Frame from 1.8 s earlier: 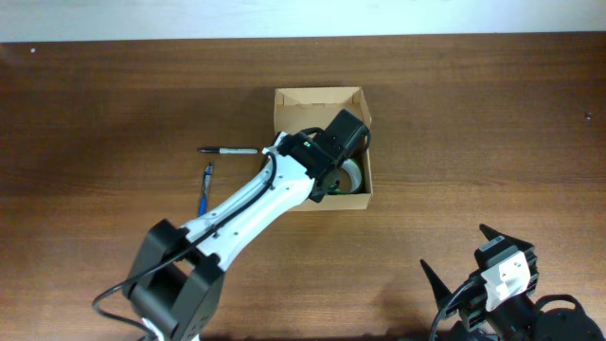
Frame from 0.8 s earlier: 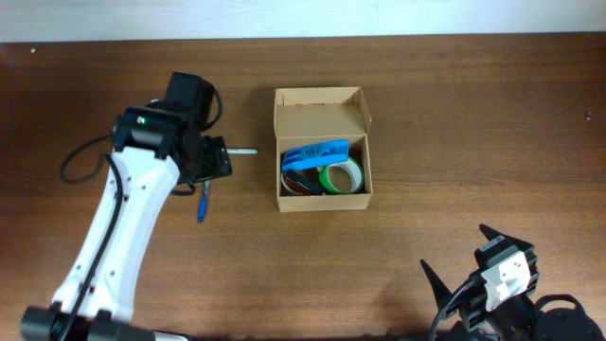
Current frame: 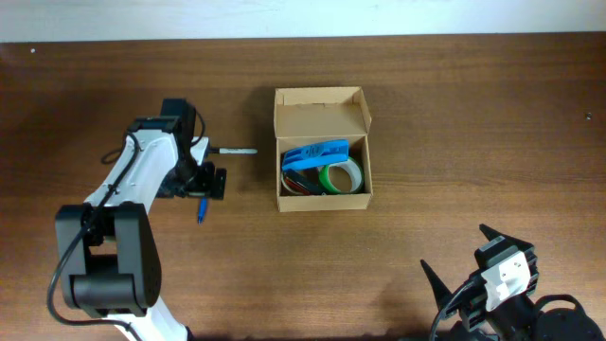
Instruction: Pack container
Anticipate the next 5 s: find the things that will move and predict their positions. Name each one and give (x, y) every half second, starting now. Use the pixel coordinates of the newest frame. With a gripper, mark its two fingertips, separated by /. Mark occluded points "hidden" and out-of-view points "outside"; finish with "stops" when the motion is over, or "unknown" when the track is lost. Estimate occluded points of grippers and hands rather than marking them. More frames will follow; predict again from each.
blue pen: (205, 193) (205, 193) (204, 193) (203, 192) (223, 170) (267, 150) (311, 159) (317, 168) (313, 177) stops
robot's left gripper: (177, 199)/(220, 200) (187, 203)/(218, 207) (198, 201)/(207, 203) (203, 200)/(205, 201) (212, 171)/(213, 171) (280, 144)/(281, 144) (323, 161)/(324, 161) (323, 170)/(324, 169) (318, 179)/(321, 170) (319, 180)/(322, 170) (308, 191)/(309, 186)

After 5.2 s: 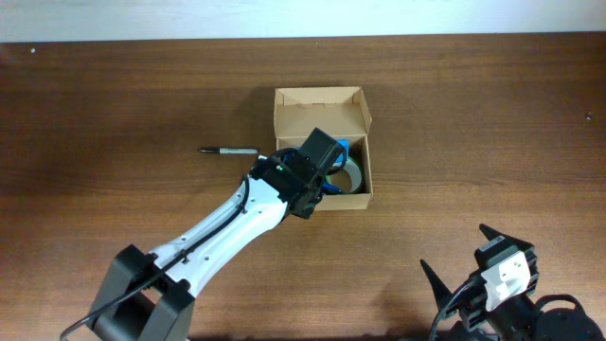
grey marker with black cap: (227, 151) (227, 151) (227, 151) (227, 151) (227, 151) (227, 151) (227, 151) (227, 151) (227, 153) (227, 154) (241, 140)
robot's left gripper: (306, 190)/(307, 186) (305, 186)/(306, 182) (307, 175)/(308, 172) (281, 164)/(295, 147) (208, 157)/(223, 112) (220, 156)/(232, 116) (224, 163)/(234, 131) (228, 167)/(236, 143) (231, 165)/(235, 152) (235, 160)/(235, 158) (240, 143)/(240, 142)

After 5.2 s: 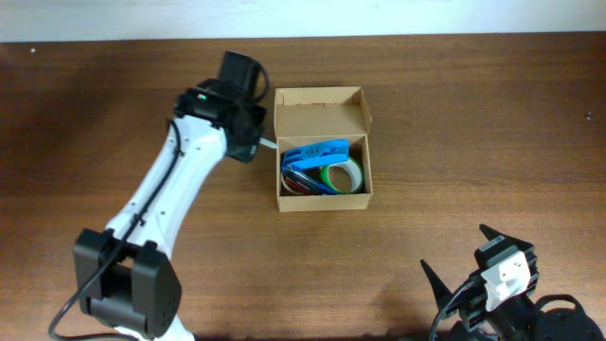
grey marker with black cap: (246, 134) (277, 148) (308, 161) (320, 168) (318, 173) stops
robot's left gripper: (256, 139)/(257, 138) (321, 162)/(322, 162) (327, 174)/(327, 174) (321, 171)/(321, 170) (319, 180)/(324, 169) (316, 189)/(328, 160) (294, 174)/(332, 138) (231, 175)/(283, 164) (222, 170)/(277, 162) (227, 162)/(281, 153) (198, 128)/(248, 107)
robot's right gripper: (423, 260)/(478, 227) (423, 260)/(478, 227) (423, 260)/(478, 227) (423, 260)/(478, 227) (423, 260)/(478, 227) (423, 260)/(478, 227) (423, 260)/(478, 227) (423, 260)/(478, 227) (423, 260)/(478, 227) (430, 230)/(493, 200) (372, 150)/(438, 124)

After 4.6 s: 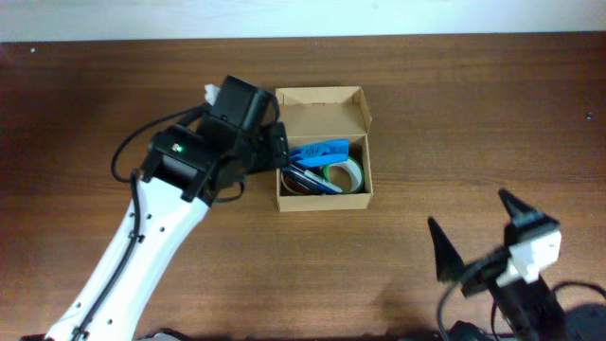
cardboard box with hinged lid: (323, 150) (323, 150) (323, 150) (323, 150) (323, 150) (323, 149) (324, 147) (323, 144) (323, 144) (324, 156) (325, 167)
robot's left gripper: (226, 156)/(279, 145) (199, 123)/(248, 103) (218, 115)/(256, 95) (242, 111)/(242, 111) (256, 136)/(256, 136) (273, 130)/(273, 130) (285, 122)/(285, 122) (287, 121)/(287, 121) (290, 106)/(290, 106) (292, 111)/(292, 111) (277, 120)/(277, 120)
robot's right gripper: (431, 217)/(496, 190) (354, 144)/(416, 118) (431, 76)/(489, 80) (447, 106)/(447, 106) (417, 124)/(417, 124) (378, 125)/(378, 125) (365, 118)/(365, 118) (357, 114)/(357, 114) (360, 98)/(360, 98) (362, 122)/(362, 122) (327, 163)/(327, 163)

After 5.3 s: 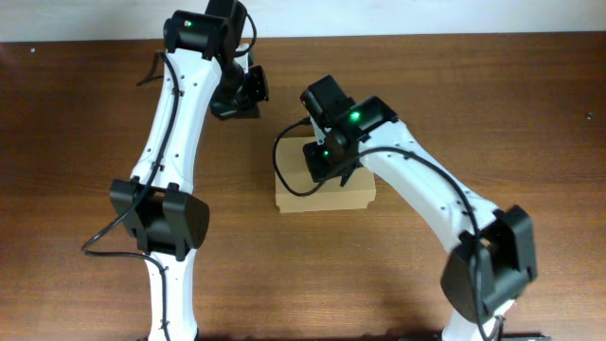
robot's left gripper: (260, 115)/(260, 115) (251, 116)/(251, 116) (249, 118)/(249, 118) (213, 93)/(265, 78) (180, 84)/(245, 83) (131, 182)/(205, 192) (151, 244)/(212, 257) (176, 247)/(229, 263) (176, 245)/(229, 261) (147, 238)/(205, 241) (145, 239)/(199, 235)
robot's right gripper: (323, 170)/(323, 170) (322, 172)/(322, 172) (322, 172)/(322, 172) (299, 151)/(346, 137) (357, 158)/(408, 129) (433, 233)/(493, 191) (423, 271)/(475, 232) (420, 282)/(470, 243) stops

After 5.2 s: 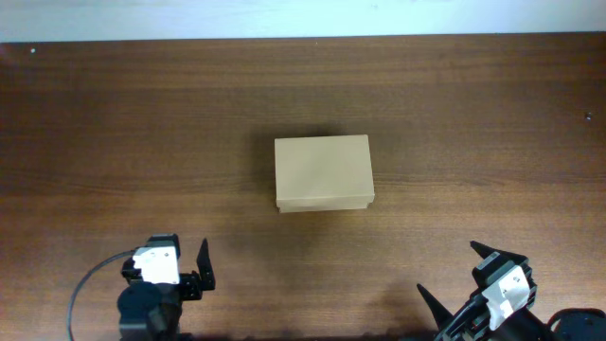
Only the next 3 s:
robot's right gripper: (420, 283)/(469, 243) (420, 283)/(469, 243) (420, 283)/(469, 243) (429, 264)/(485, 236) (424, 246)/(475, 234) (415, 255)/(461, 247) (414, 255)/(460, 249)

